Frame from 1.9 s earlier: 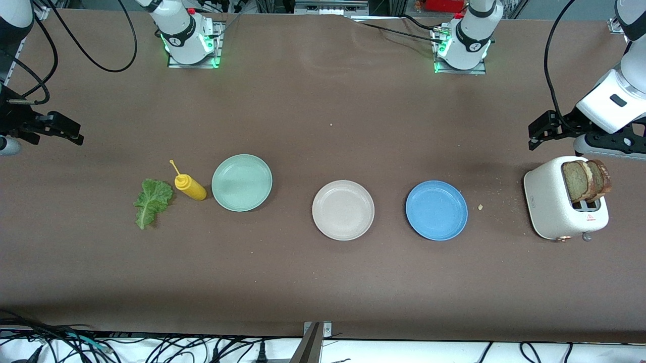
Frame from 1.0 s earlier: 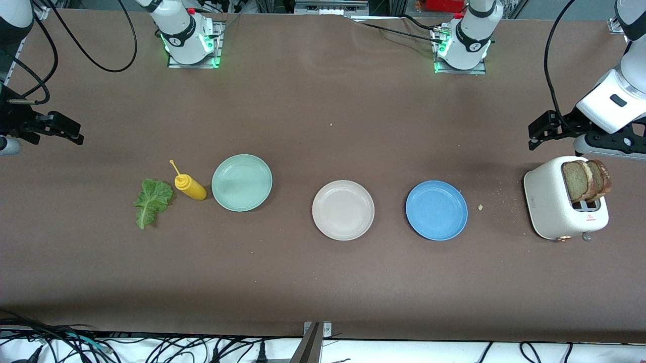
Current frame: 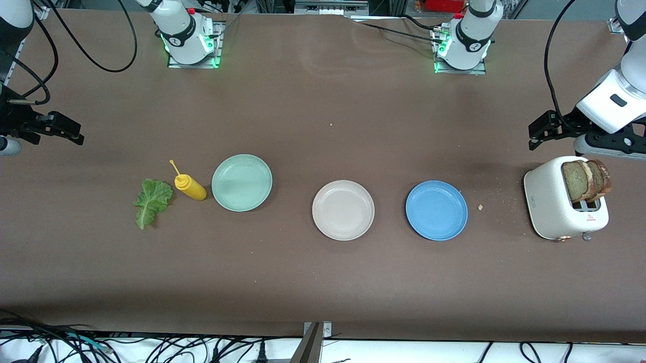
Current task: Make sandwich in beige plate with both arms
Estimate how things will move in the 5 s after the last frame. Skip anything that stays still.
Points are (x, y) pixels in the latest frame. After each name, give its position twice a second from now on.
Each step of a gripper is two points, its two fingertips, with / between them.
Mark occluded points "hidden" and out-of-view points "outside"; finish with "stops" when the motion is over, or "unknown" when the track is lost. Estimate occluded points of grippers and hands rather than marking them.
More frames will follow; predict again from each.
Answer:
robot's left gripper: (532, 146)/(574, 152) (532, 146)/(574, 152) (532, 146)/(574, 152) (532, 146)/(574, 152) (532, 146)/(574, 152) (532, 146)/(574, 152) (532, 146)/(574, 152) (532, 146)/(574, 152) (533, 146)/(575, 152) (571, 152)/(612, 153) (598, 178)/(637, 175)

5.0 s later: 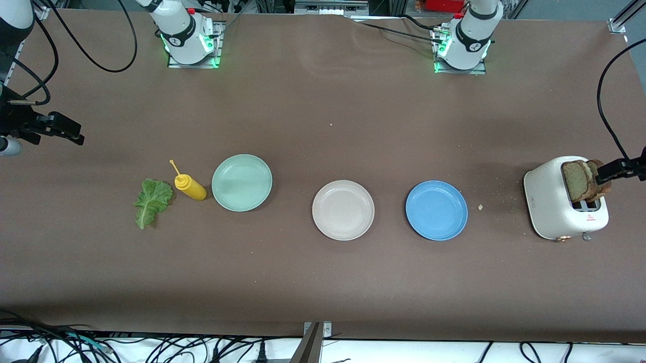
bread slice: (573, 181) (573, 181) (573, 181) (573, 181) (576, 181) (579, 181) (580, 181) (546, 185) (509, 189) (471, 192) (404, 205)
robot's left gripper: (598, 179)/(638, 176) (584, 191)/(618, 187) (566, 185)/(598, 182) (569, 178)/(591, 176) (577, 175)/(581, 174) (583, 173)/(586, 173) (584, 174)/(587, 173) (593, 168)/(596, 168) (569, 171)/(572, 171) (486, 181)/(489, 181) (412, 197)/(415, 197)

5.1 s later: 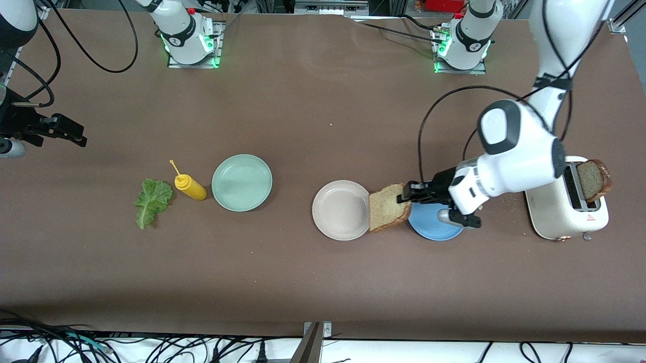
bread slice: (389, 208) (353, 211) (339, 205) (340, 206) (345, 209) stops
robot's left gripper: (399, 199)/(401, 199) (362, 203)/(363, 203) (346, 196)/(347, 197) (347, 199)/(351, 200) (354, 203)/(369, 210) (382, 212)/(402, 222) (428, 207)/(454, 218) (471, 186)/(506, 196) (513, 144)/(557, 152) (526, 124)/(570, 131) (527, 124)/(569, 130)
robot's right gripper: (43, 143)/(83, 143) (44, 144)/(84, 144) (44, 144)/(84, 144) (44, 144)/(84, 144) (44, 144)/(84, 144) (44, 144)/(84, 145) (45, 144)/(84, 145) (64, 148)/(100, 144) (90, 156)/(119, 140) (98, 165)/(118, 137) (122, 173)/(131, 141)

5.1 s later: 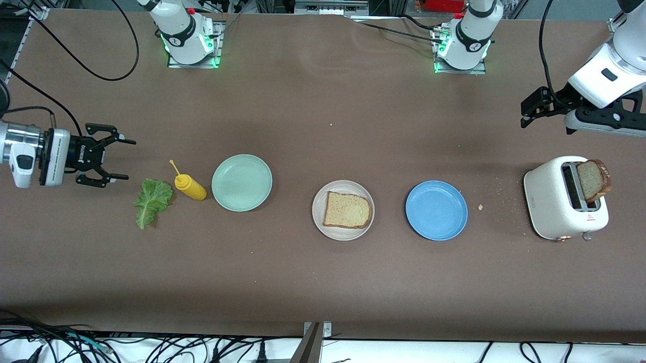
yellow mustard bottle: (190, 187) (190, 187) (190, 187) (190, 187) (190, 187) (190, 187) (190, 187) (190, 186) (192, 185) (189, 191) (187, 201)
robot's right gripper: (127, 175)/(135, 143) (142, 180)/(145, 148) (156, 185)/(158, 156) (163, 187)/(165, 159) (168, 187)/(169, 160) (174, 191)/(175, 164) (186, 197)/(188, 170) (193, 197)/(194, 172) (198, 189)/(199, 181) (198, 193)/(198, 192) (193, 202)/(193, 201)

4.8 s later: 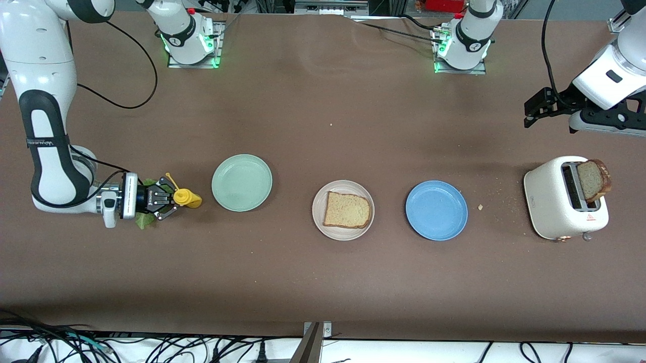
yellow mustard bottle: (187, 198) (188, 206) (217, 205) (245, 204) (275, 182) (279, 175) (283, 178) (280, 179) (279, 179) (268, 180) (253, 187)
robot's right gripper: (194, 199)/(194, 198) (194, 207)/(194, 205) (211, 208)/(212, 206) (238, 202)/(238, 200) (267, 187)/(267, 186) (281, 177)/(281, 176) (281, 182)/(281, 180) (279, 184)/(279, 183) (278, 184)/(278, 182) (269, 186)/(269, 185) (245, 185)/(246, 184)

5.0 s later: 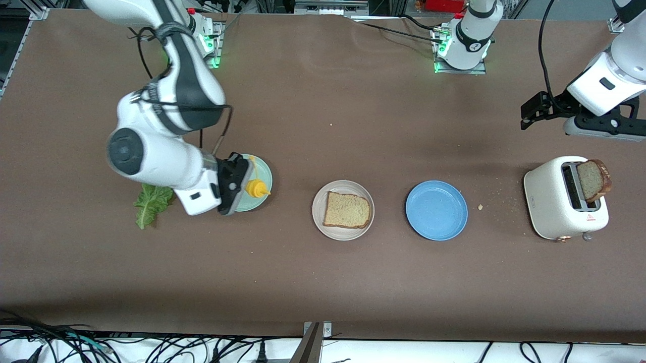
yellow mustard bottle: (252, 188) (225, 185) (192, 176) stops
robot's right gripper: (244, 185)/(245, 183) (225, 183)/(225, 182) (193, 176)/(193, 174) (196, 179)/(196, 178) (202, 181)/(201, 179) (198, 182)/(198, 180) (199, 181)/(199, 180) (198, 189)/(195, 174) (182, 193)/(177, 166) (143, 194)/(143, 165) (111, 187)/(123, 163)

